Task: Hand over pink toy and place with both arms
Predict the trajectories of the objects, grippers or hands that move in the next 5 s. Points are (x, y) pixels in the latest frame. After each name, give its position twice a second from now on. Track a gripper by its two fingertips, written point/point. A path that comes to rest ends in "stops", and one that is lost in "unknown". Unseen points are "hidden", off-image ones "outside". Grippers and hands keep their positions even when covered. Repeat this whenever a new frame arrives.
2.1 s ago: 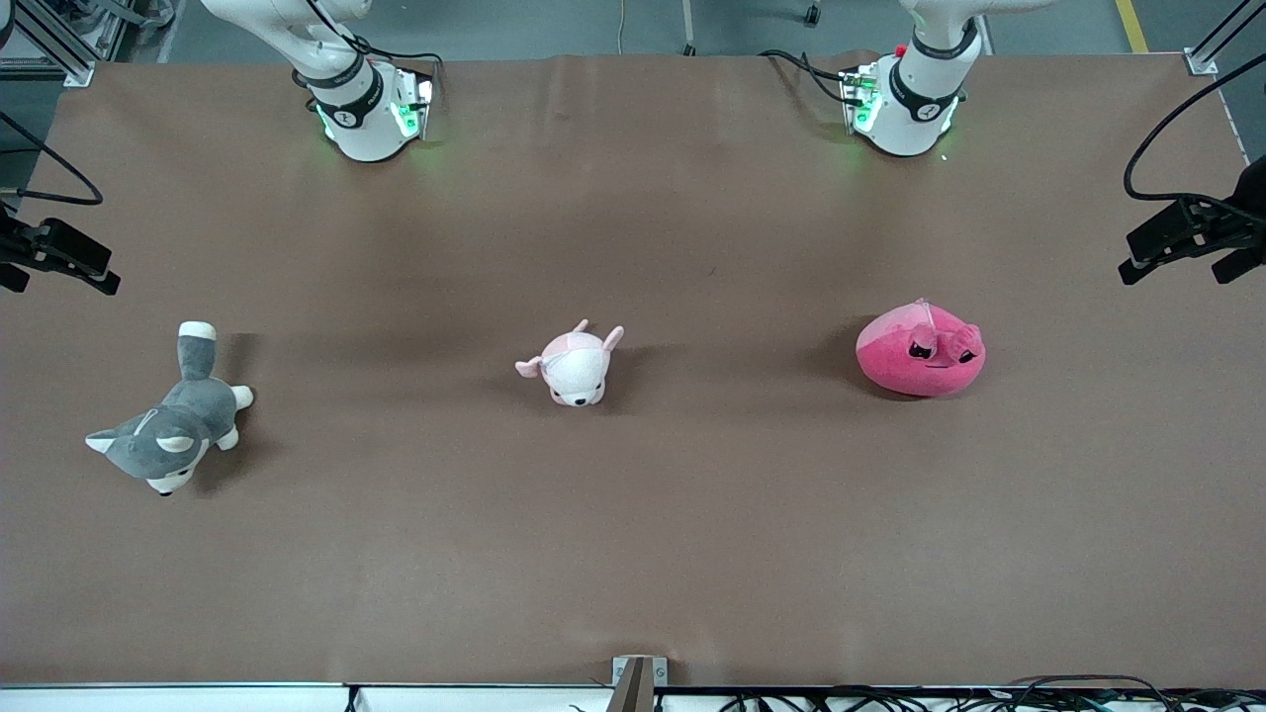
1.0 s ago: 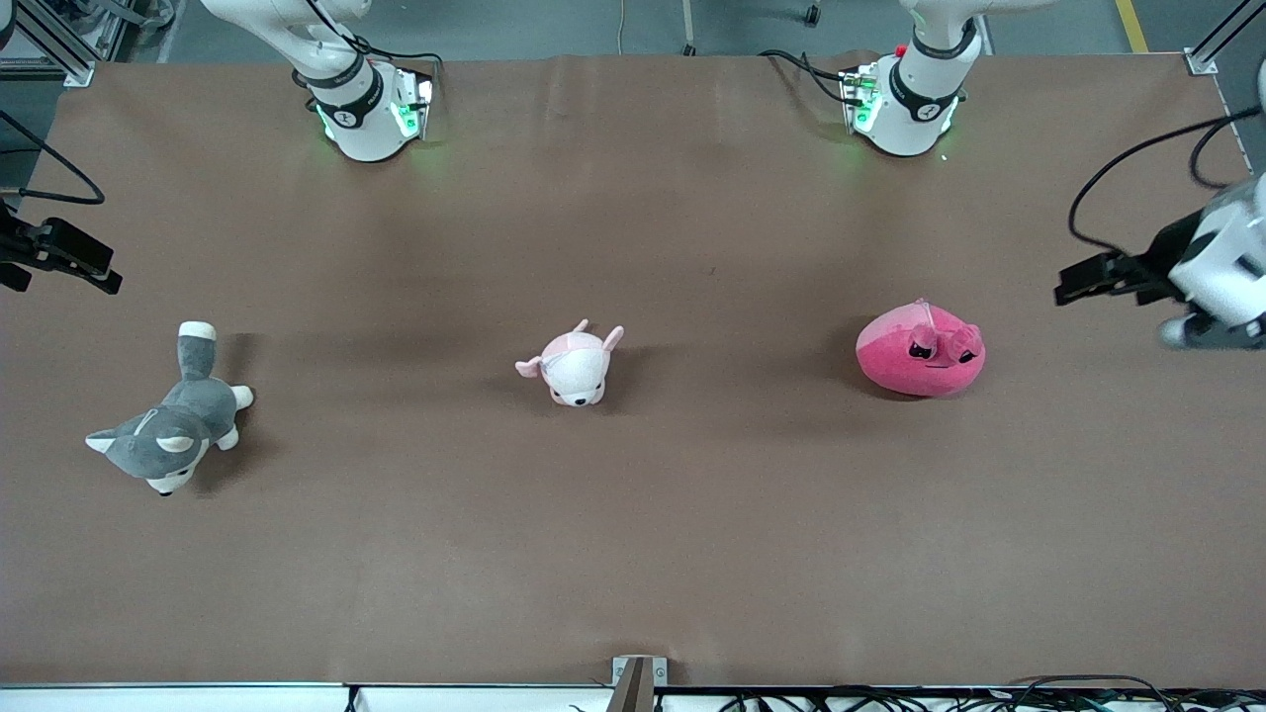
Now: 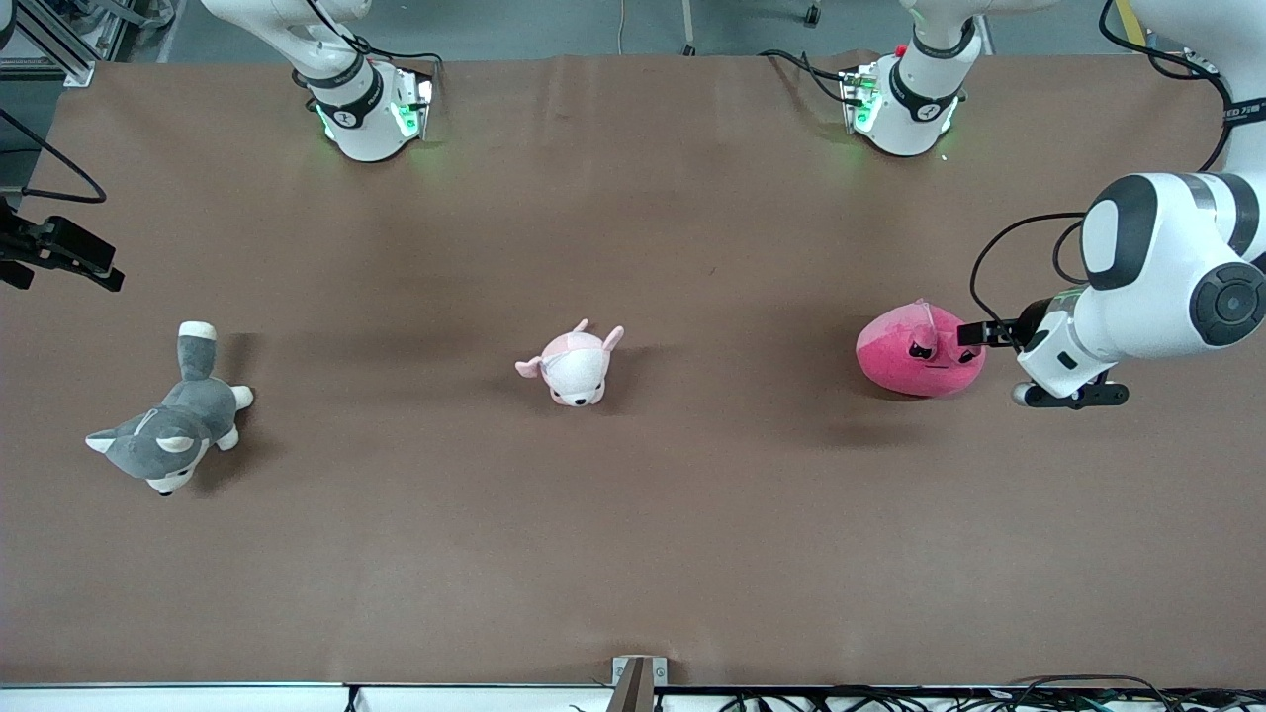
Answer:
bright pink round plush toy: (920, 350) (920, 350) (920, 352) (915, 358) (763, 322) (611, 285) (525, 279) (530, 290) (530, 295) stops
robot's left gripper: (963, 339)/(1021, 337) (958, 346)/(990, 343) (960, 344)/(967, 343) (949, 332)/(955, 331) (828, 264)/(835, 261) (623, 227)/(630, 225) (533, 238)/(540, 237) (533, 247)/(540, 245) stops
robot's right gripper: (31, 281)/(116, 284) (32, 281)/(116, 283) (32, 281)/(116, 283) (32, 280)/(116, 283) (43, 275)/(126, 277) (153, 281)/(204, 273) (252, 270)/(283, 261) (329, 262)/(364, 249) (393, 276)/(428, 261) (413, 273)/(444, 260) (428, 269)/(459, 256)

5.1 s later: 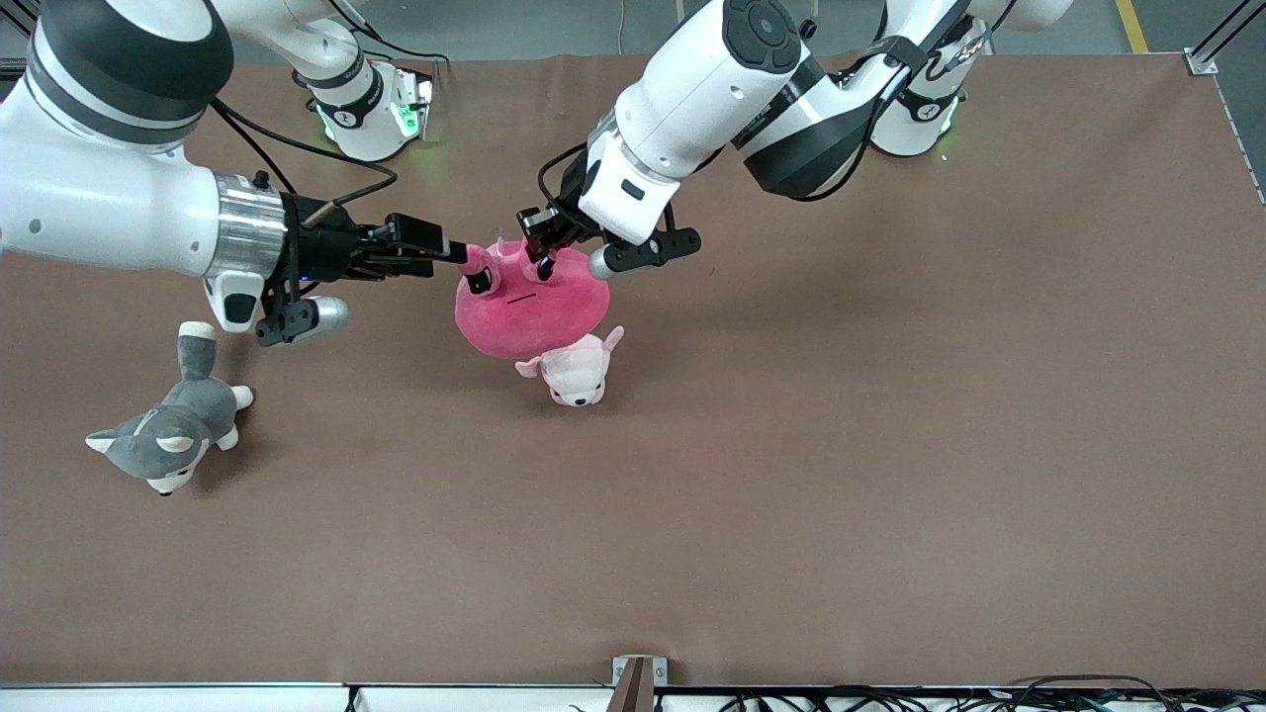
bright pink round plush toy: (532, 301) (532, 301) (532, 301) (532, 301) (532, 302) (533, 303) (535, 303) (506, 317) (462, 338) (418, 361) (378, 393)
robot's left gripper: (531, 256)/(537, 255) (531, 257)/(538, 255) (532, 258)/(538, 256) (531, 260)/(538, 258) (531, 259)/(537, 258) (532, 261)/(538, 260) (531, 261)/(538, 259) (523, 259)/(541, 256) (533, 285)/(598, 277) (717, 364)/(785, 350) (917, 353)/(992, 346)
robot's right gripper: (434, 268)/(466, 254) (443, 268)/(478, 254) (456, 263)/(492, 248) (460, 270)/(497, 255) (464, 274)/(501, 260) (466, 277)/(501, 264) (482, 276)/(492, 273) (484, 275)/(490, 273) (475, 281)/(481, 279) (388, 325)/(393, 323) (340, 366)/(344, 365)

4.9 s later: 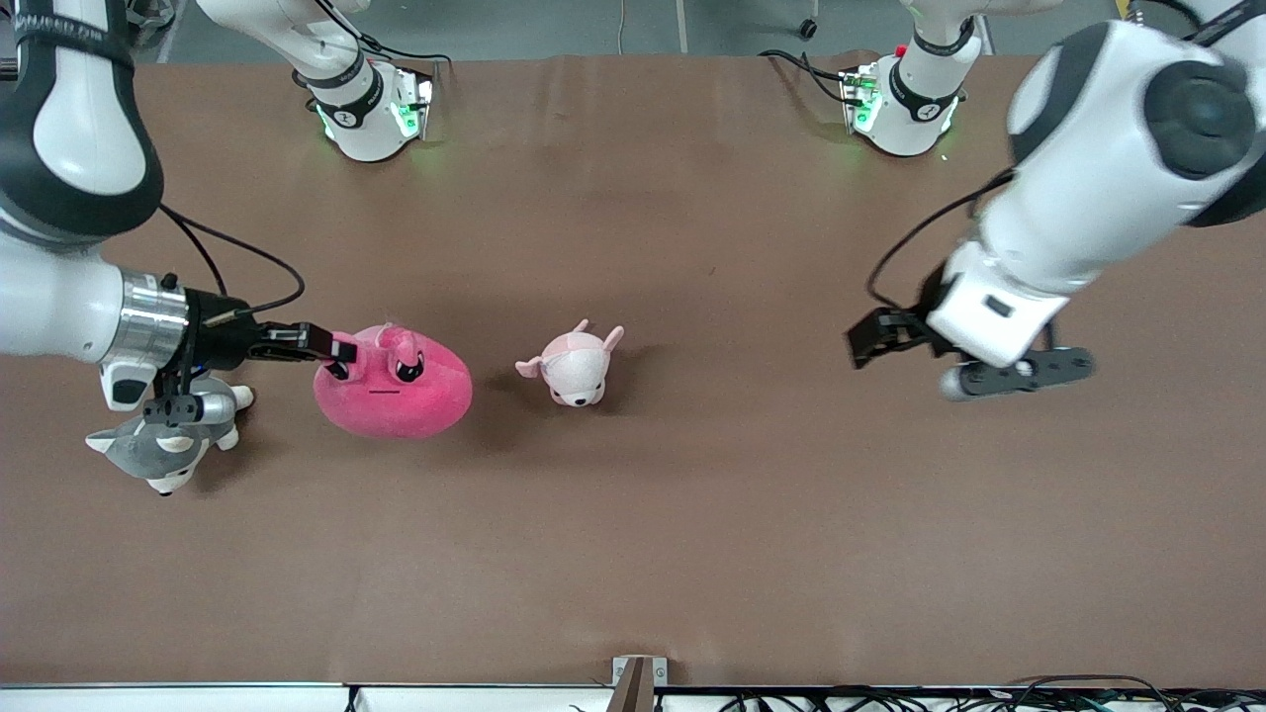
bright pink round plush toy: (392, 384) (344, 415) (354, 423) (362, 425) (356, 428) (349, 435) stops
robot's left gripper: (855, 361)/(927, 351) (1039, 326)/(1115, 325) (1152, 258)/(1233, 260) (1143, 273)/(1223, 269) (1140, 284)/(1219, 281) (1117, 282)/(1198, 282) stops
robot's right gripper: (351, 353)/(356, 352) (302, 392)/(307, 391) (304, 408)/(307, 407) (315, 408)/(317, 407) (299, 416)/(312, 412) (191, 407)/(232, 386) (102, 363)/(176, 354) (38, 331)/(123, 330) (5, 318)/(92, 318) (6, 317)/(93, 317) (31, 296)/(115, 295)

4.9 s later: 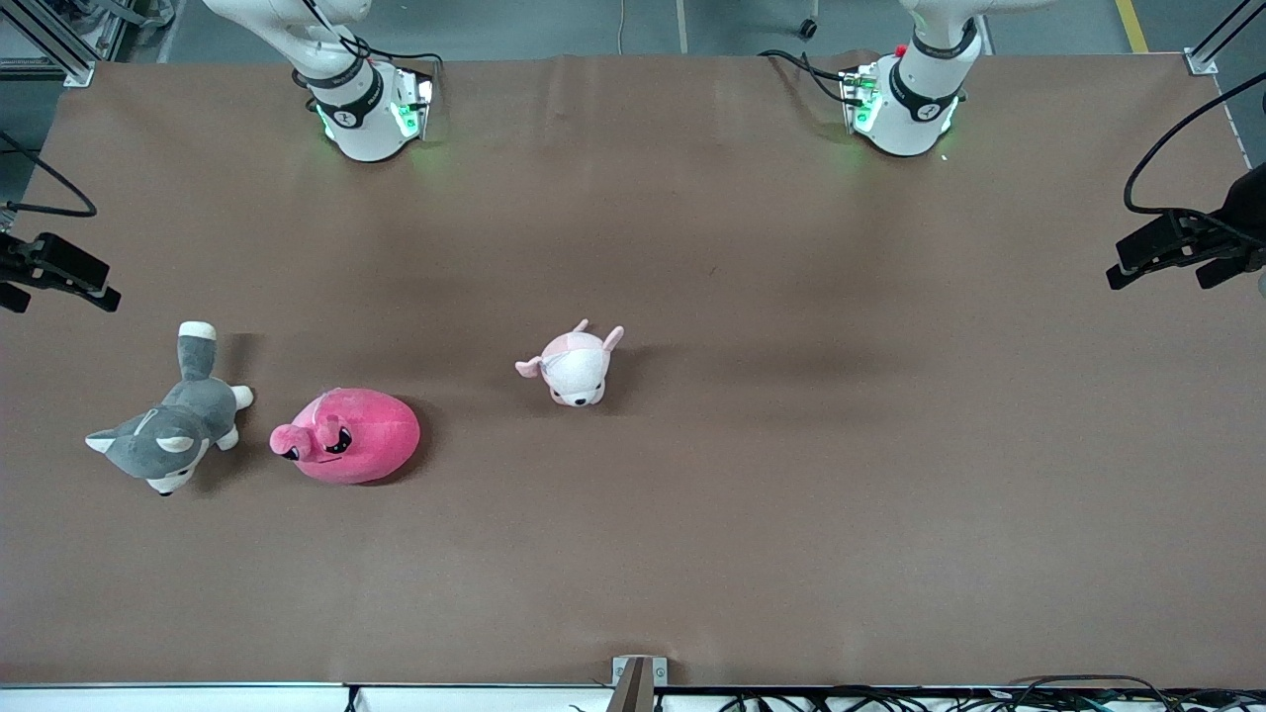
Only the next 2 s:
robot's right gripper: (28, 304)/(112, 304) (36, 279)/(120, 279) stops

